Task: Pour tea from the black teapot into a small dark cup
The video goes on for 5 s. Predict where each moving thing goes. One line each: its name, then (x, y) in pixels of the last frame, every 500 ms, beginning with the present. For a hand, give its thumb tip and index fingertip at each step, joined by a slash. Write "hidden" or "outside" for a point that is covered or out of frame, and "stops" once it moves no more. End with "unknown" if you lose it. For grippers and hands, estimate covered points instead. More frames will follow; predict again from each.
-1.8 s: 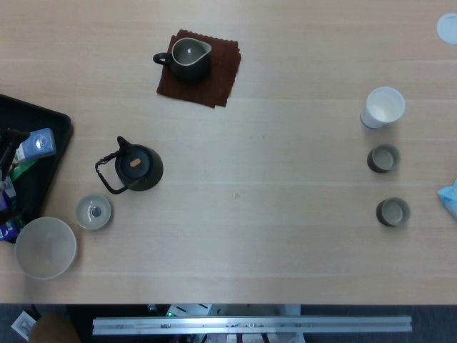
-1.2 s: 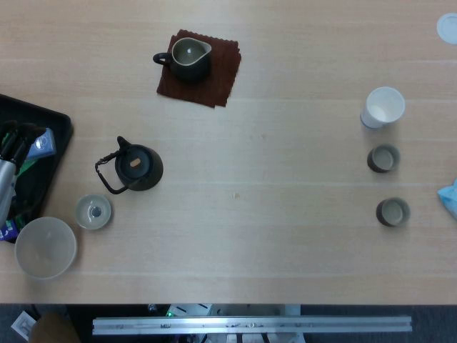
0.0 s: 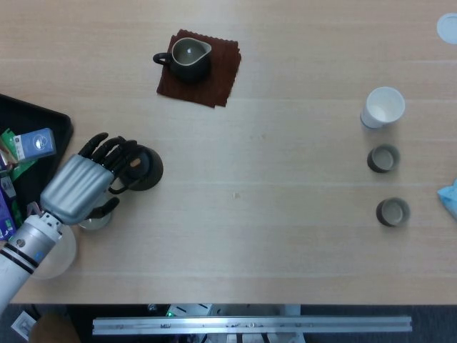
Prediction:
black teapot: (136, 167) (136, 167) (136, 165) (132, 155) (128, 143) (131, 138) (138, 137) (138, 137) (138, 140) (140, 146) (141, 152)
left robot hand: (117, 200)/(141, 148) (132, 197)/(158, 147) (126, 189)/(151, 141) (109, 170)/(133, 121) (98, 144)/(119, 95) (101, 133)/(122, 83) (103, 131)/(123, 88) (111, 127)/(112, 95) (141, 120)/(121, 97) (158, 116)/(136, 106) (167, 134)/(145, 124)

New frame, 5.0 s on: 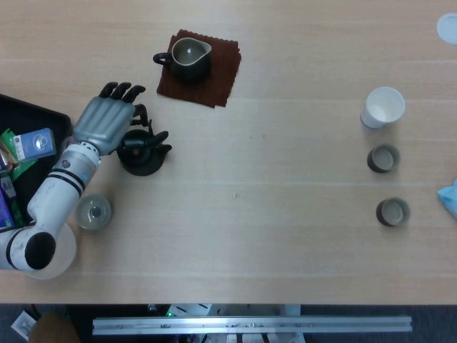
black teapot: (141, 152) (141, 153) (141, 153) (141, 153) (136, 155) (131, 159) (131, 159) (131, 159) (130, 161) (131, 165) (134, 168)
left robot hand: (167, 134)/(145, 124) (156, 167)/(133, 144) (160, 185)/(134, 152) (158, 197)/(136, 159) (149, 197)/(129, 161) (141, 200)/(124, 163) (141, 206)/(125, 165) (140, 212)/(125, 173) (142, 216)/(125, 186) (147, 213)/(125, 194) (155, 199)/(128, 187)

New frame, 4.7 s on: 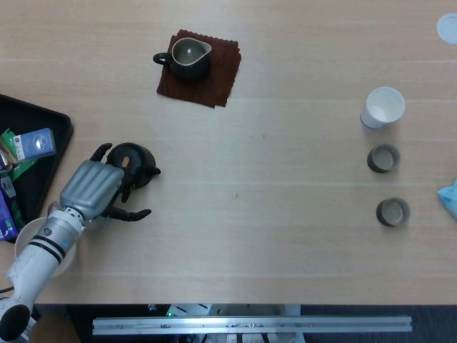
black teapot: (132, 166) (135, 169) (138, 176) (127, 152) (120, 140) (118, 139) (112, 140) (106, 138) (102, 141) (105, 146) (104, 150)
left robot hand: (150, 211)/(126, 196) (158, 191)/(129, 182) (154, 176)/(132, 166) (143, 148)/(121, 140) (131, 122)/(113, 128) (126, 120)/(111, 127) (118, 124)/(108, 130) (114, 126)/(104, 131) (111, 129)/(100, 134) (117, 135)/(103, 140) (117, 139)/(103, 143)
right robot hand: outside outside outside outside outside outside outside outside (443, 192)/(420, 137) (435, 219)/(410, 173) (424, 232)/(398, 192)

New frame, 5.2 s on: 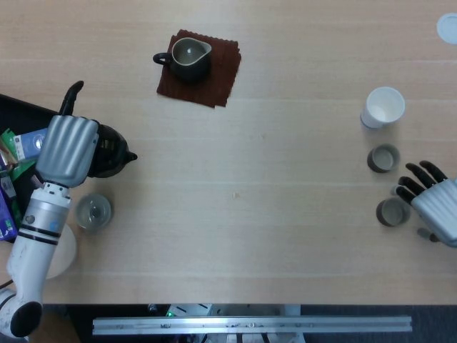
black teapot: (103, 152) (101, 152) (100, 152) (97, 152) (98, 151) (98, 150) (94, 149) (92, 149) stops
small dark cup: (393, 212) (393, 212) (394, 214) (385, 213) (336, 194) (288, 182) (256, 177) (241, 168) stops
left robot hand: (116, 140)/(102, 144) (113, 141)/(99, 145) (112, 141)/(99, 145) (110, 141)/(96, 144) (111, 140)/(96, 144) (112, 139)/(97, 143) (111, 139)/(94, 141) (110, 139)/(92, 141) stops
right robot hand: (419, 231)/(393, 192) (411, 230)/(386, 197) (407, 227)/(384, 199) (398, 226)/(376, 198) (348, 207)/(329, 178) (302, 192)/(279, 165) (271, 187)/(245, 161) (255, 179)/(229, 153) (252, 178)/(226, 153) stops

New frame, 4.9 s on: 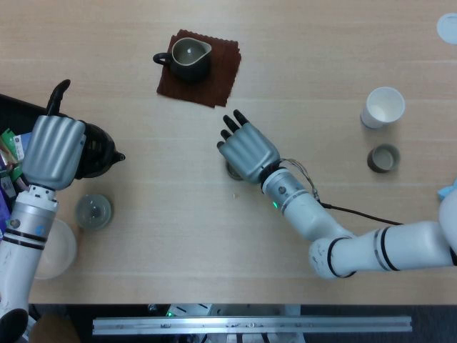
black teapot: (90, 151) (91, 151) (97, 150) (113, 149) (137, 149) (166, 149) (184, 152) (194, 149) (198, 146) stops
left robot hand: (107, 141)/(90, 144) (108, 141)/(91, 144) (114, 141)/(97, 143) (132, 140)/(114, 142) (157, 139)/(140, 141) (189, 142)/(172, 141) (210, 146)/(194, 143) (221, 144)/(207, 142) (227, 141)/(214, 140) (231, 143)/(218, 141) (232, 145)/(220, 144)
right robot hand: (251, 177)/(226, 153) (252, 178)/(223, 150) (267, 165)/(229, 123) (337, 119)/(305, 69) (416, 105)/(393, 49) (450, 98)/(437, 41) outside outside outside outside outside

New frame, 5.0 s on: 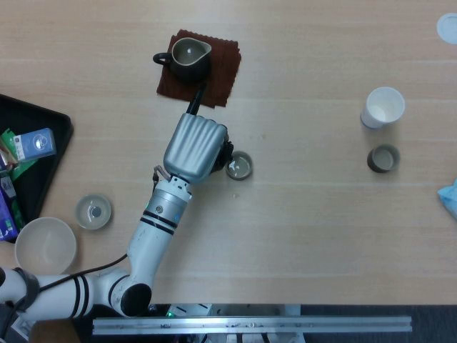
black teapot: (200, 147) (201, 150) (199, 148) (197, 146) (206, 152) (210, 152) (178, 152) (159, 154) (153, 157) (150, 158) (152, 161)
left robot hand: (232, 145)/(220, 144) (233, 148)/(221, 149) (233, 147)/(220, 148) (232, 146)/(219, 147) (237, 150)/(224, 149) (234, 145)/(218, 144) (198, 144)/(181, 143) (178, 144)/(162, 143) (170, 145)/(156, 145) (164, 144)/(152, 142) (171, 146)/(160, 134)

